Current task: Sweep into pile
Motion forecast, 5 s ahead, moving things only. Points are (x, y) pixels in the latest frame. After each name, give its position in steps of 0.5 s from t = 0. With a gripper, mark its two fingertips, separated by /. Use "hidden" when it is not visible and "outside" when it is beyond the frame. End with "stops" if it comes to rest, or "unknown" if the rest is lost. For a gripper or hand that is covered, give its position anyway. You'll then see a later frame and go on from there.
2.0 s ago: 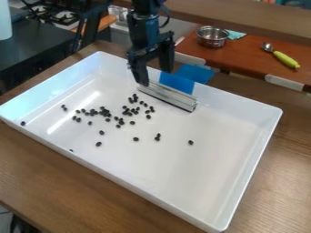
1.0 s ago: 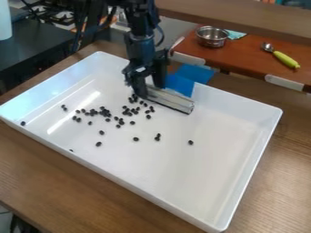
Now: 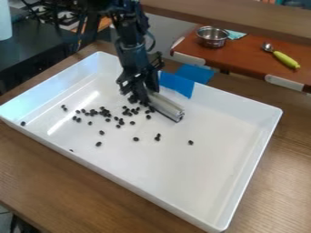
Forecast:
silver metal bar: (160, 104) (142, 118) (130, 121) (134, 105) (138, 89) (161, 101) (184, 114) (206, 126) (186, 141) (155, 154) (125, 160)
black beans: (117, 117) (110, 123) (98, 131) (89, 135) (80, 139) (80, 139) (80, 139) (80, 139) (80, 139) (79, 139) (73, 138)
large white tray: (151, 131) (151, 131) (151, 131) (151, 131) (151, 131) (151, 131) (151, 131) (151, 131) (151, 131) (149, 131) (144, 132)
black robot gripper: (145, 102)/(156, 92) (126, 117)/(137, 106) (113, 122)/(125, 109) (115, 105)/(127, 92) (118, 89)/(130, 75) (141, 101)/(154, 88) (165, 112)/(177, 100) (188, 124)/(201, 112) (169, 138)/(183, 127) (140, 152)/(155, 140) (112, 159)/(127, 146)

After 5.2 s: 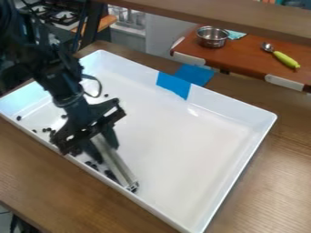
silver metal bar: (113, 162) (103, 107) (92, 71) (92, 73) (95, 80) (98, 86) (94, 96) (79, 112) (80, 131) (89, 118) (108, 102)
black beans: (71, 138) (71, 137) (71, 137) (71, 136) (70, 135) (69, 134) (68, 134) (65, 136) (71, 151) (70, 151) (69, 151)
large white tray: (141, 132) (141, 132) (141, 132) (140, 132) (138, 132) (137, 132) (137, 132) (137, 133) (147, 137) stops
black robot gripper: (100, 162)/(116, 148) (87, 109)/(101, 96) (78, 75)/(88, 62) (78, 76)/(86, 64) (81, 83)/(89, 70) (84, 89)/(91, 76) (81, 99)/(88, 87) (63, 115)/(71, 101) (63, 134)/(73, 119) (71, 118)/(83, 105) (89, 101)/(102, 89)

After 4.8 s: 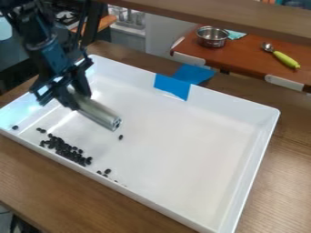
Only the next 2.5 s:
silver metal bar: (95, 110) (125, 99) (133, 120) (118, 142) (116, 135) (131, 101)
black robot gripper: (75, 108)/(88, 96) (108, 98)/(120, 86) (115, 118)/(128, 106) (99, 140)/(113, 128) (96, 133)/(110, 119) (112, 101)/(123, 87)

